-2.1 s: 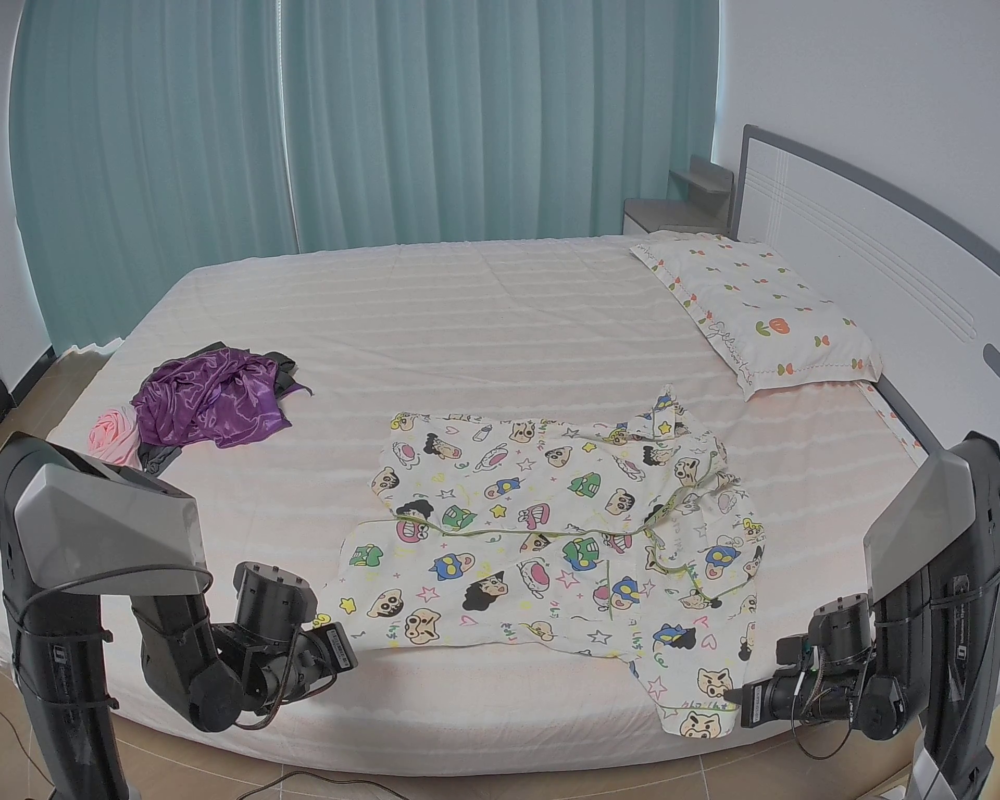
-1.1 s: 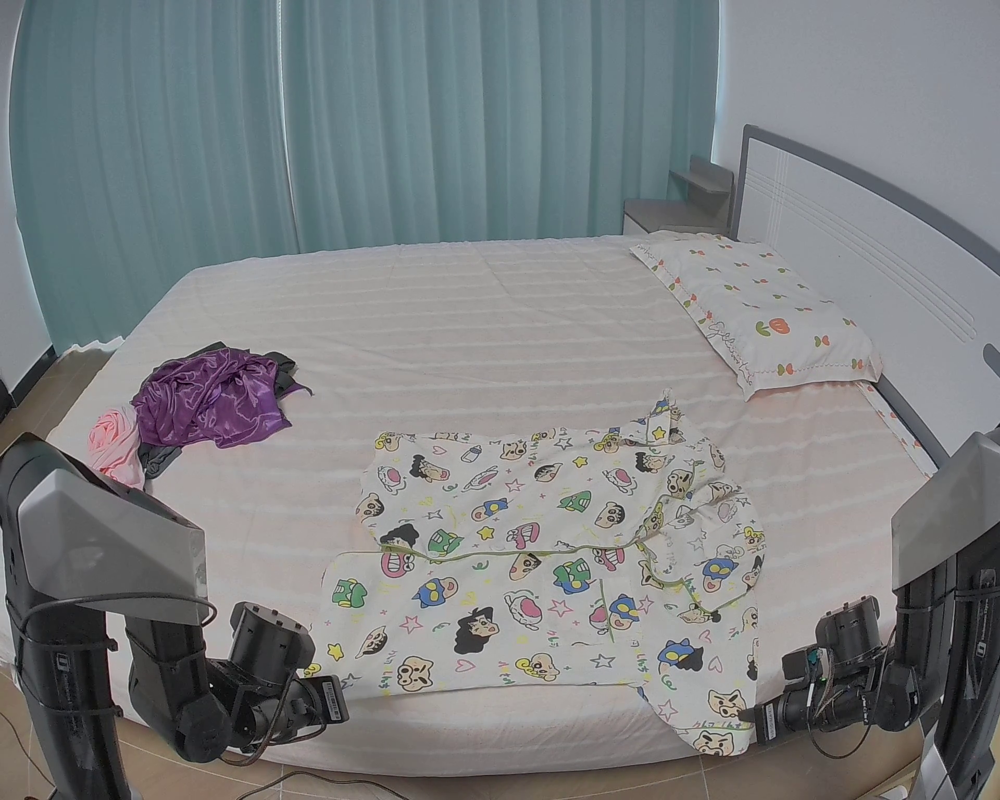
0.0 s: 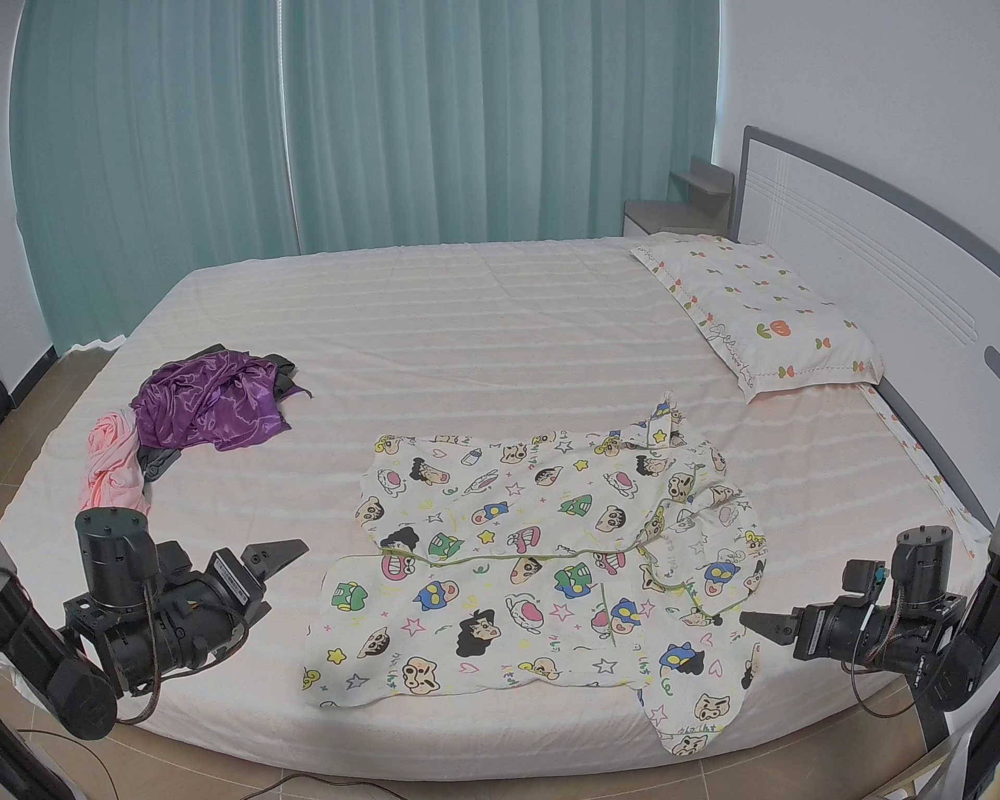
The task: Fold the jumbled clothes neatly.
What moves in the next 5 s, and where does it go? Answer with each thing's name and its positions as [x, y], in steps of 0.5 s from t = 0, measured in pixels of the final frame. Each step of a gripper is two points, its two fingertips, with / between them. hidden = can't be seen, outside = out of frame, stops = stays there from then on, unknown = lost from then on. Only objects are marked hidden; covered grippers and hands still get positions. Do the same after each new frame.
white cartoon-print pajama shirt: [558, 572] [559, 619] [558, 628] [543, 637] [529, 646] [514, 655] stops
robot's left gripper: [264, 603]/[299, 545] [268, 605]/[300, 545] [288, 621]/[322, 561] [286, 623]/[319, 561] [285, 622]/[318, 561] [284, 627]/[314, 563] [283, 630]/[312, 566] [280, 630]/[309, 565] [278, 631]/[307, 566] stops
robot's right gripper: [745, 612]/[795, 609] [741, 609]/[791, 606] [740, 612]/[790, 609] [739, 602]/[787, 604] [702, 478]/[742, 509] [624, 450]/[671, 484] [613, 478]/[661, 509] [597, 447]/[643, 480] [601, 406]/[641, 445] [608, 448]/[655, 479] [555, 419]/[598, 456]

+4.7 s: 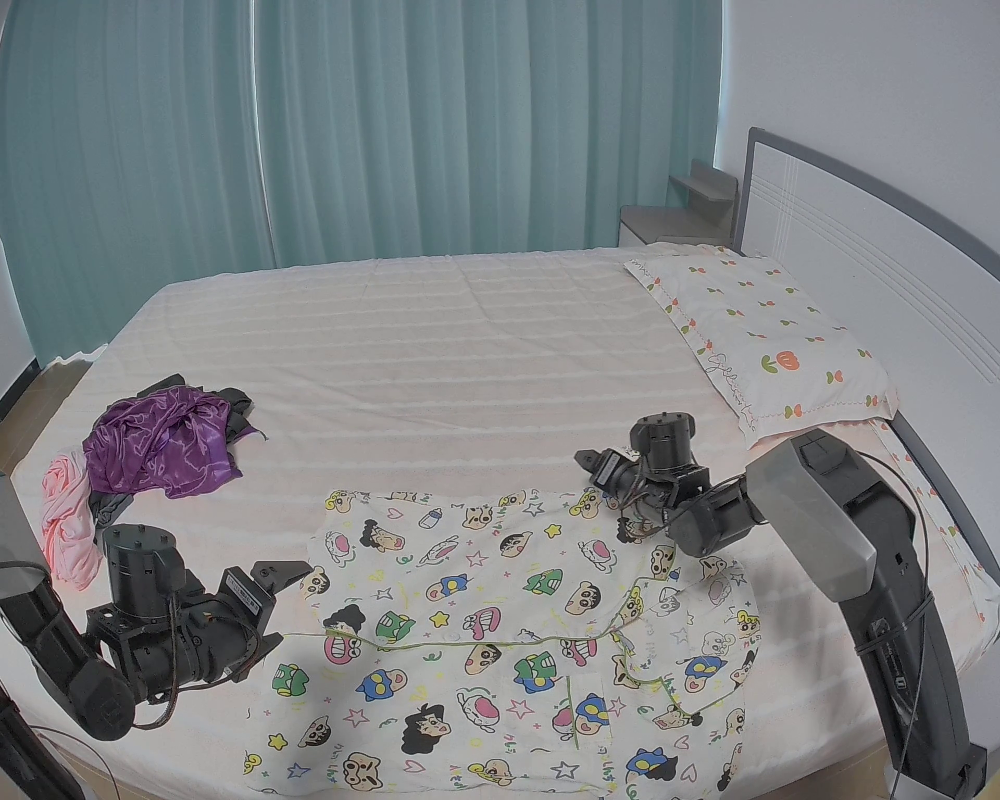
white cartoon-print pajama shirt: [514, 655] [514, 653] [514, 652] [514, 652] [514, 652] [514, 650] [515, 650] [516, 650] [516, 650] [517, 646] [522, 629]
robot's right gripper: [577, 452]/[626, 482] [556, 418]/[597, 457] [619, 404]/[656, 444] [644, 412]/[687, 444] [641, 447]/[686, 472] [665, 464]/[667, 465] [691, 451]/[693, 452] [701, 446]/[702, 447] [696, 464]/[741, 493] [732, 504]/[775, 538] [731, 526]/[773, 560]

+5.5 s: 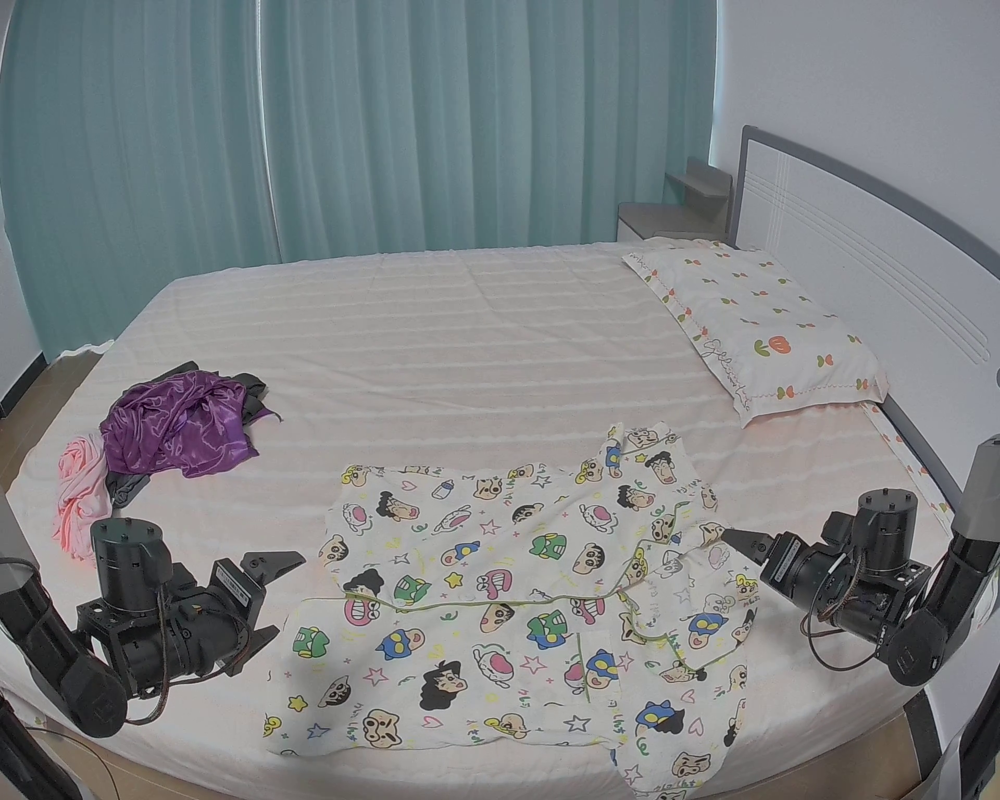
white cartoon-print pajama shirt: [528, 611] [578, 616] [606, 623] [606, 634] [606, 644] stops
robot's left gripper: [273, 627]/[297, 560] [273, 624]/[297, 557] [303, 618]/[332, 554] [337, 635]/[384, 590] [367, 615]/[423, 581] [395, 593]/[456, 567] [420, 553]/[479, 518] [430, 553]/[490, 516] [393, 618]/[455, 580] [417, 627]/[479, 589] [439, 630]/[502, 595]
robot's right gripper: [725, 535]/[768, 568] [724, 536]/[767, 568] [723, 536]/[766, 568] [719, 543]/[761, 574] [716, 550]/[759, 580] [714, 552]/[757, 581] stops

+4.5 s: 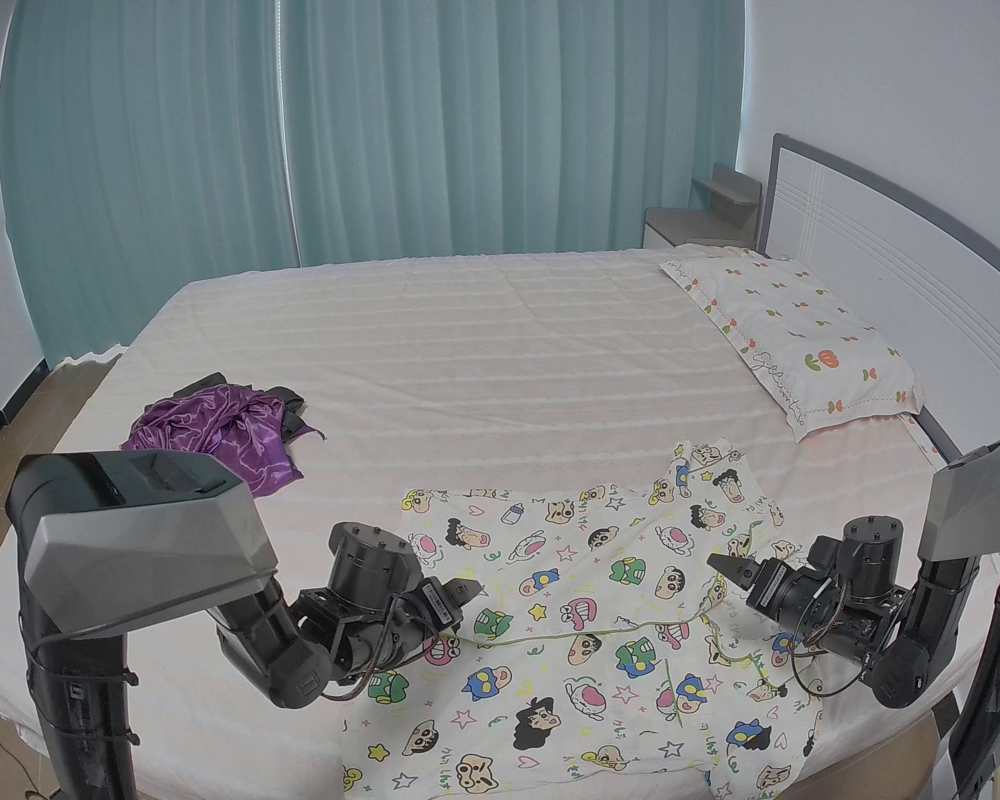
robot's left gripper: [417, 627]/[479, 589] [439, 630]/[502, 595] [430, 643]/[495, 611] [420, 604]/[482, 569] [381, 568]/[445, 537] [352, 584]/[414, 553] [348, 611]/[402, 585] [365, 601]/[417, 580] [362, 600]/[415, 586] [368, 601]/[418, 590] [388, 603]/[391, 603]

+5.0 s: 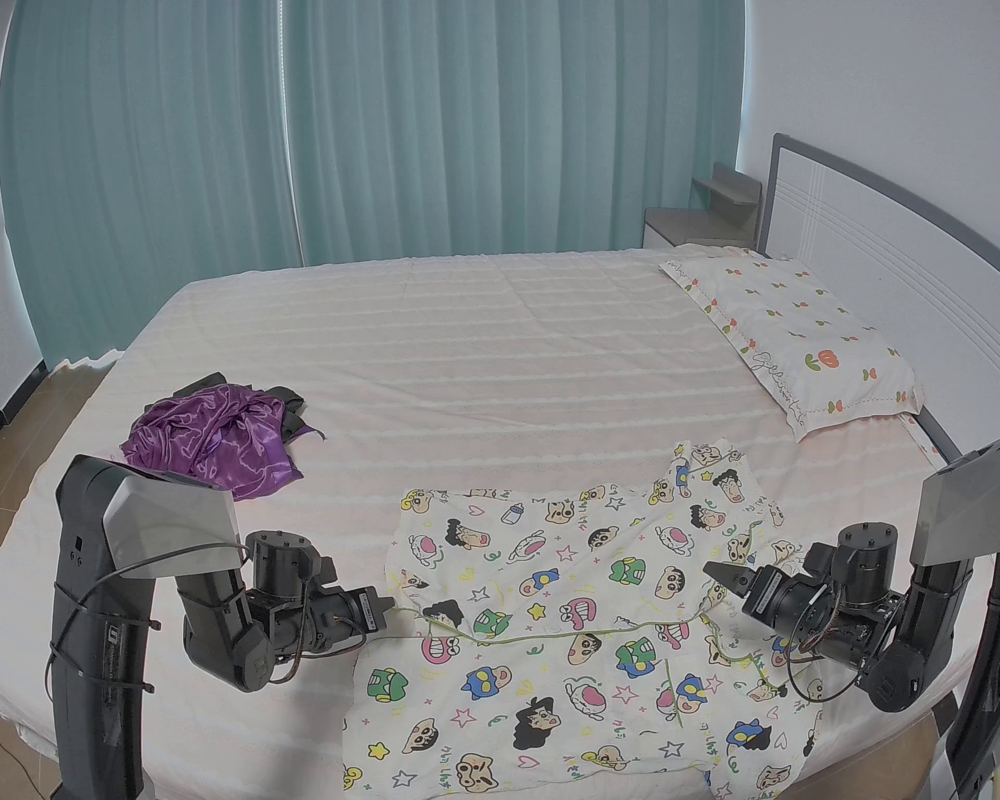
white cartoon-print pajama shirt: [606, 644] [603, 644] [603, 644] [602, 645] [601, 637] [599, 598] [596, 560] [593, 529] stops
robot's left gripper: [388, 603]/[391, 603] [369, 619]/[372, 619] [343, 627]/[346, 627] [324, 631]/[363, 625] [302, 661]/[353, 630] [322, 708]/[376, 678] [320, 717]/[377, 688] [343, 682]/[401, 648] [357, 657]/[418, 628] [384, 642]/[407, 633] [381, 613]/[384, 611]
robot's right gripper: [708, 566]/[752, 594] [709, 566]/[753, 594] [709, 567]/[753, 595] [710, 569]/[754, 597] [724, 582]/[771, 604] [732, 603]/[782, 622] [728, 653]/[785, 657] [730, 665]/[788, 665] [729, 670]/[788, 670] [730, 667]/[790, 666] [724, 686]/[784, 683]

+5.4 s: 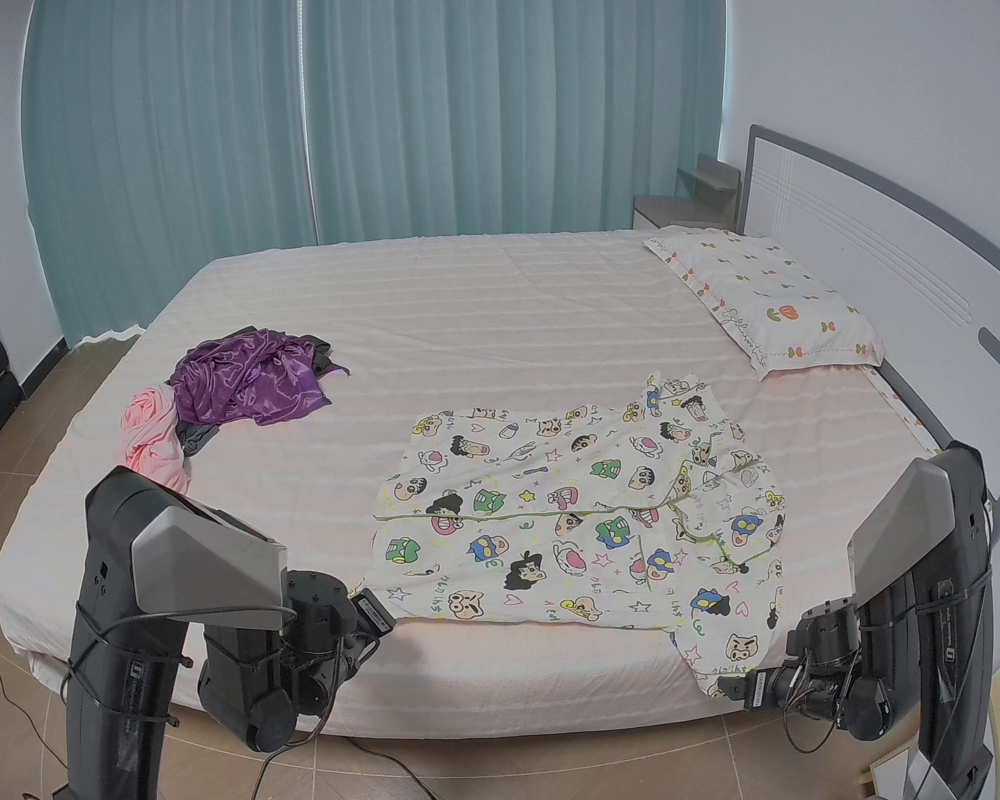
white cartoon-print pajama shirt: [591, 522] [591, 520] [591, 520] [591, 519] [590, 512] [589, 507] [588, 503] [587, 502] [587, 502] [589, 506] [592, 516]
robot's left gripper: [364, 597]/[366, 595] [359, 590]/[361, 588] [357, 590]/[360, 589] [357, 591]/[360, 589] [356, 577]/[358, 575] [347, 552]/[350, 550] [351, 550]/[354, 548] [353, 553]/[356, 551] [353, 553]/[355, 551] [352, 561]/[355, 560] [347, 593]/[351, 592]
robot's right gripper: [722, 679]/[782, 672] [715, 663]/[772, 657] [720, 662]/[751, 657] [738, 647]/[740, 647] [756, 612]/[759, 612] [757, 565]/[759, 566] [739, 574]/[764, 577] [720, 594]/[762, 594] [734, 596]/[741, 596] [748, 625]/[750, 625] [767, 641]/[768, 641]

